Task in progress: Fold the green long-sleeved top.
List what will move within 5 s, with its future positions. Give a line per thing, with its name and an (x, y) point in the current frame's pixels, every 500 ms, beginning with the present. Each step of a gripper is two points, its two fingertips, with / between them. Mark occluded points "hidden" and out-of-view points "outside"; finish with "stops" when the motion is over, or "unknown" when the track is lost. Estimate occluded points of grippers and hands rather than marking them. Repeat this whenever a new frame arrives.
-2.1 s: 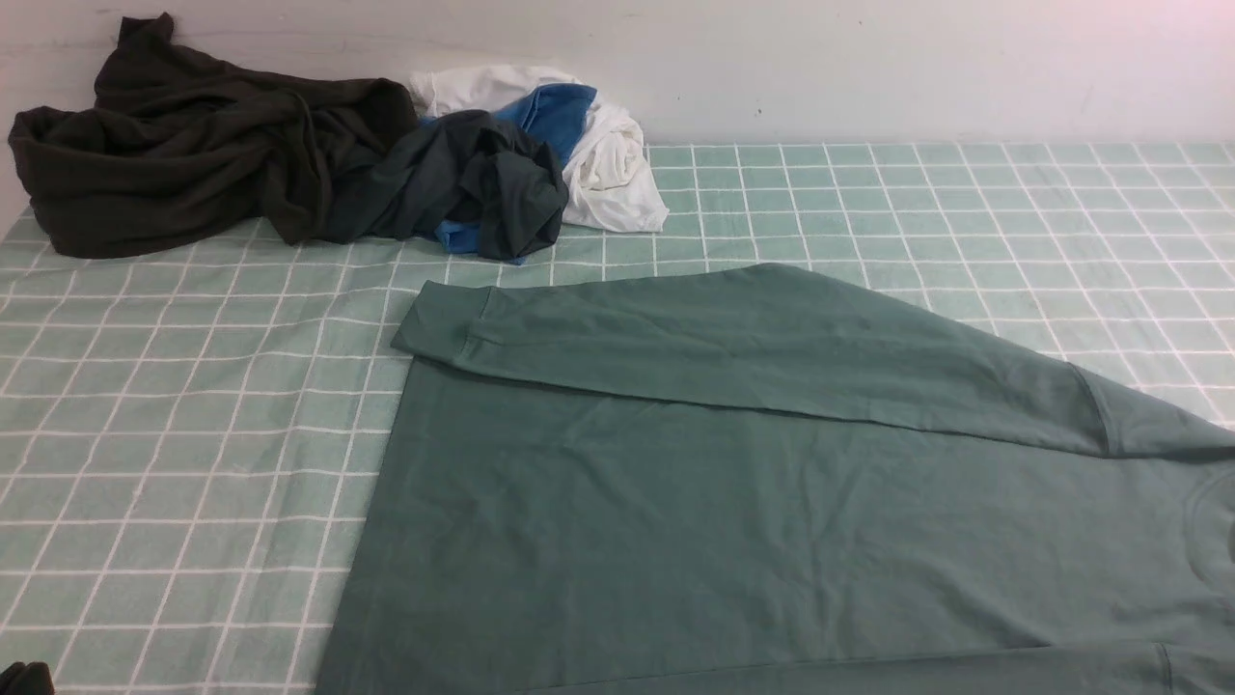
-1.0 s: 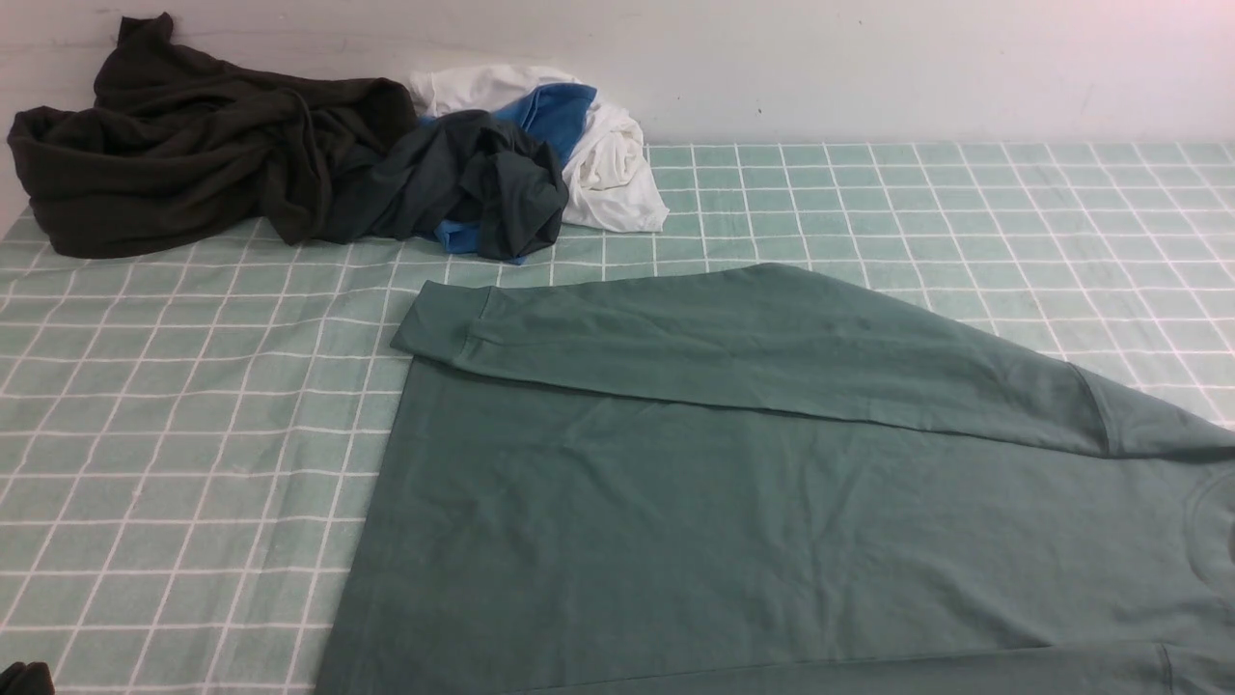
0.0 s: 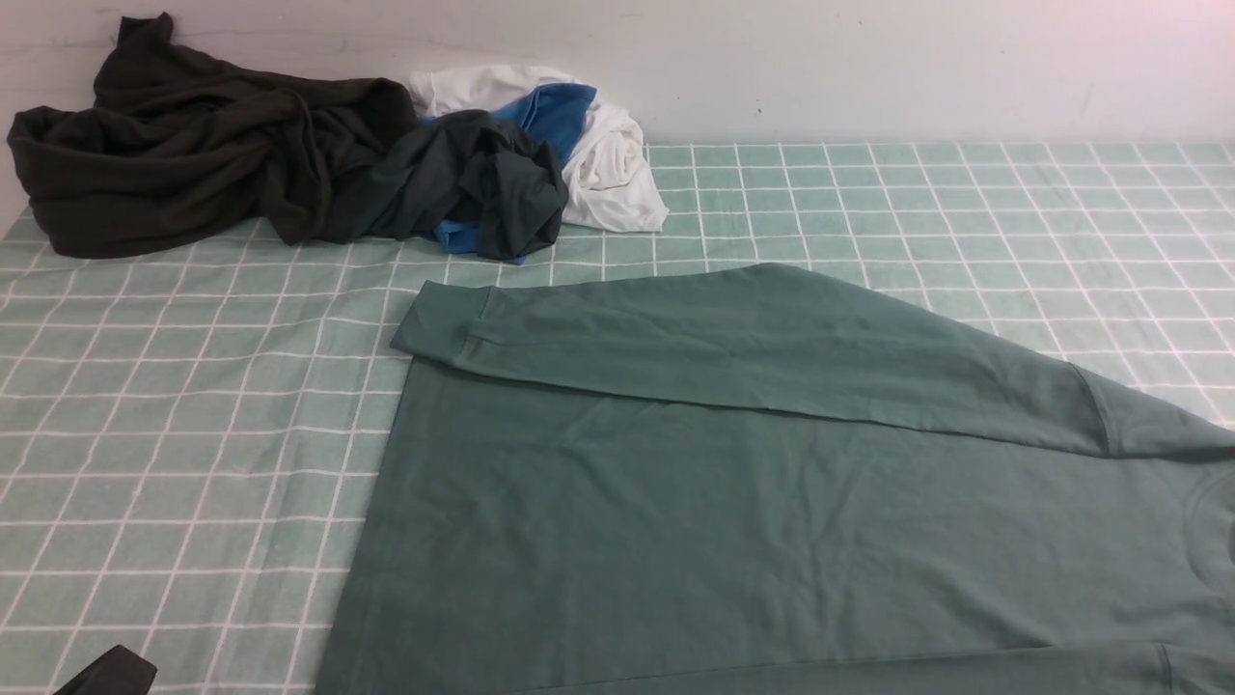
robot's left gripper: (141, 663)/(142, 663) (89, 584)/(89, 584) (135, 508)/(136, 508) (307, 667)/outside outside (396, 686)/(396, 686) (411, 607)/(412, 607) (412, 607)/(412, 608) (433, 561)/(433, 561) (488, 401)/(508, 419) (377, 284)/(444, 297)
robot's right gripper: outside outside outside (1233, 628)/(1233, 628) (1216, 621)/(1216, 621) (1214, 656)/(1214, 656) outside outside outside outside outside

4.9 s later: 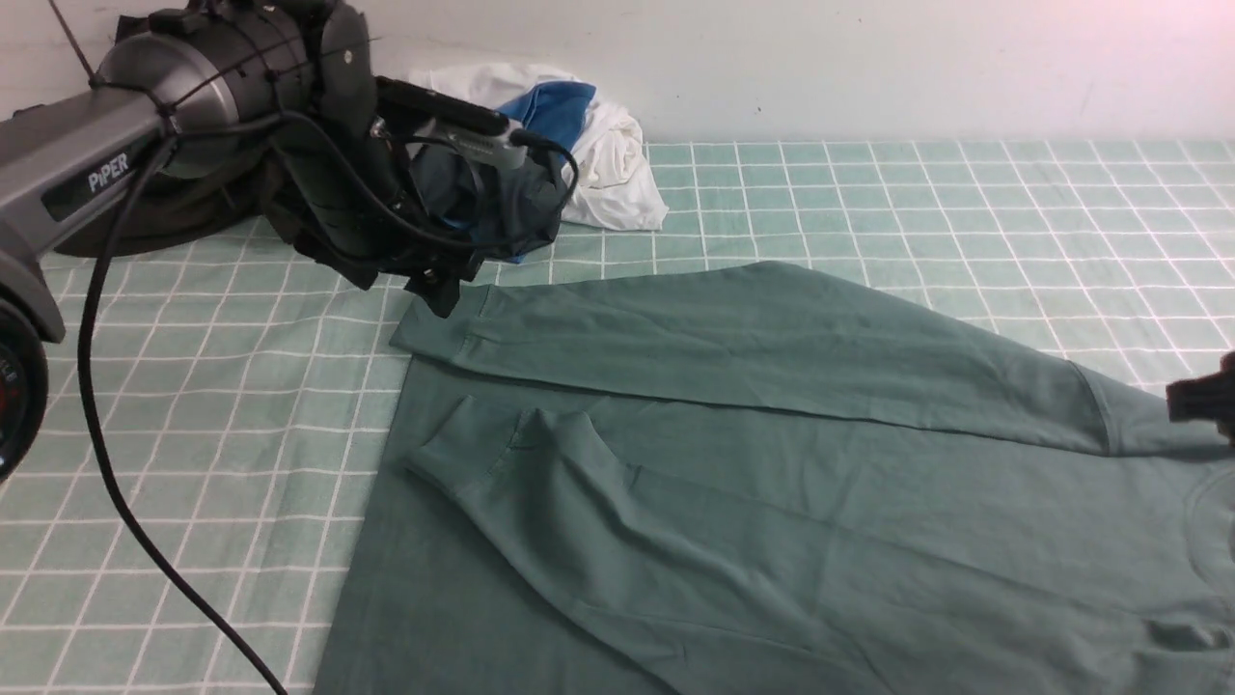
green long-sleeved top: (787, 510) (787, 508) (782, 504) (776, 510) (780, 529) (780, 529) (780, 529) (780, 529) (776, 531) (768, 535) (758, 541)
robot's left gripper: (386, 274)/(453, 296) (410, 307)/(457, 309) (431, 229)/(433, 229) (371, 369)/(375, 369) (304, 636)/(362, 664) outside outside outside outside outside outside
robot's right gripper: outside outside outside outside outside (1226, 668)/outside (1226, 671)/outside (1221, 664)/outside (1217, 659)/outside outside outside

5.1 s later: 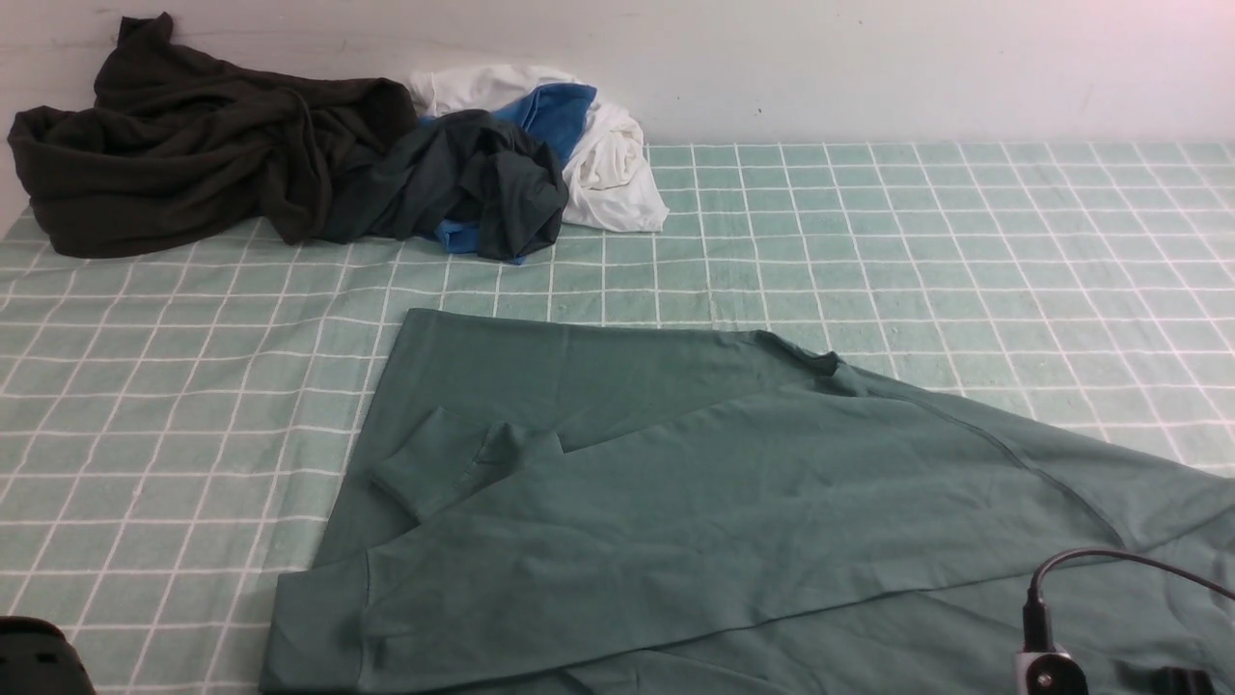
green long-sleeved top: (756, 543) (756, 542) (756, 541) (744, 528) (745, 457) (757, 414) (768, 434) (768, 434) (759, 424) stops
robot's left gripper: outside outside outside outside (346, 328)/(349, 331) (413, 258)/(416, 261) (410, 245)/(444, 261) (474, 328)/(475, 329) (455, 351)/(455, 351) (420, 491)/(420, 491) (421, 490)/(421, 490)
robot's right gripper: outside outside outside outside (1184, 391)/(1185, 388) (1089, 325)/(1102, 312) (1034, 365)/(1093, 352) (865, 424)/(913, 417) (922, 278)/(964, 279) outside outside

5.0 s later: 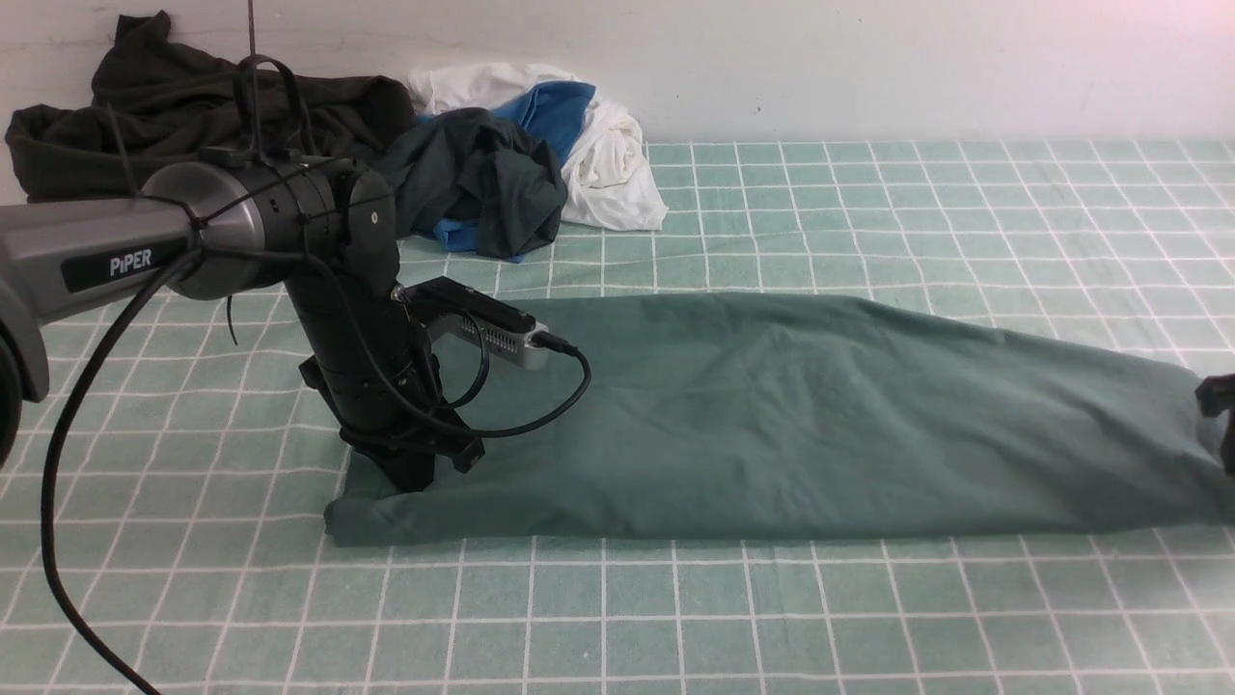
green long-sleeved top: (756, 423) (756, 421) (814, 394) (660, 375) (613, 430) stops
robot's left gripper: (421, 490)/(421, 490) (421, 484)/(421, 484) (336, 275)/(336, 275) (31, 142)/(31, 142) outside outside outside stops
robot's right gripper: outside outside outside (671, 198)/(678, 196) (439, 372)/(490, 359) (751, 269)/(778, 255) (1229, 384)/(1229, 384) outside outside outside outside

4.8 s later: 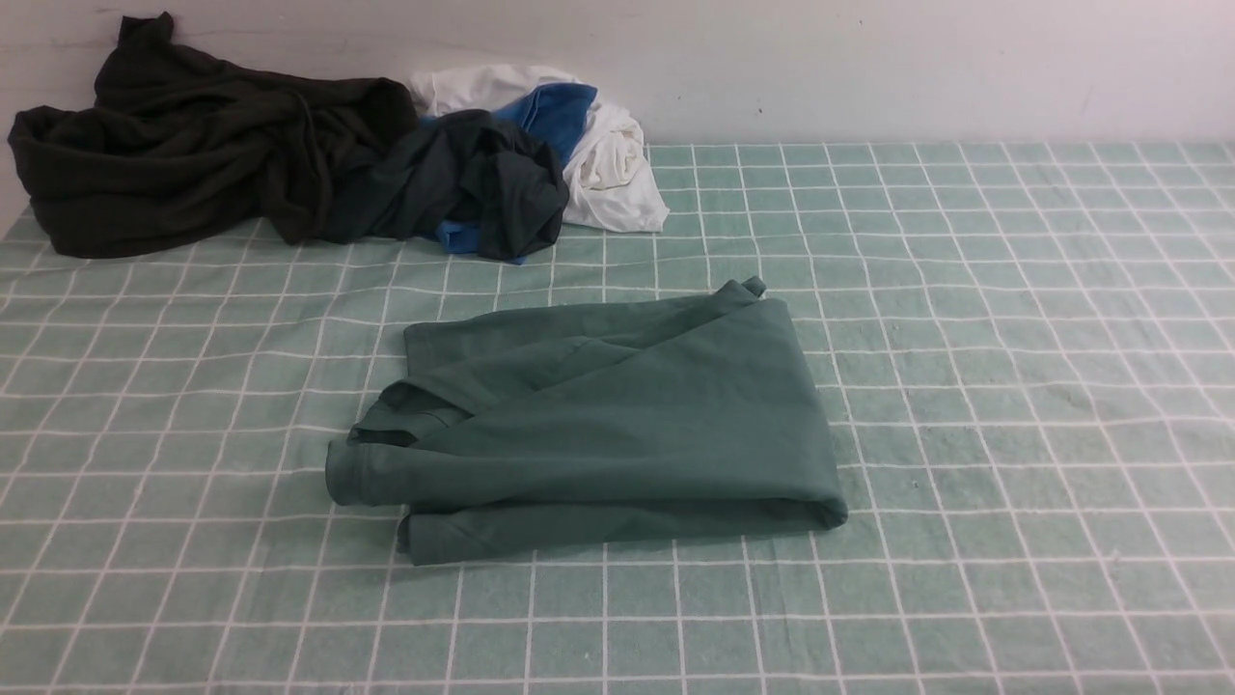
robot's left gripper: outside outside outside outside (18, 690)/(18, 690) stops

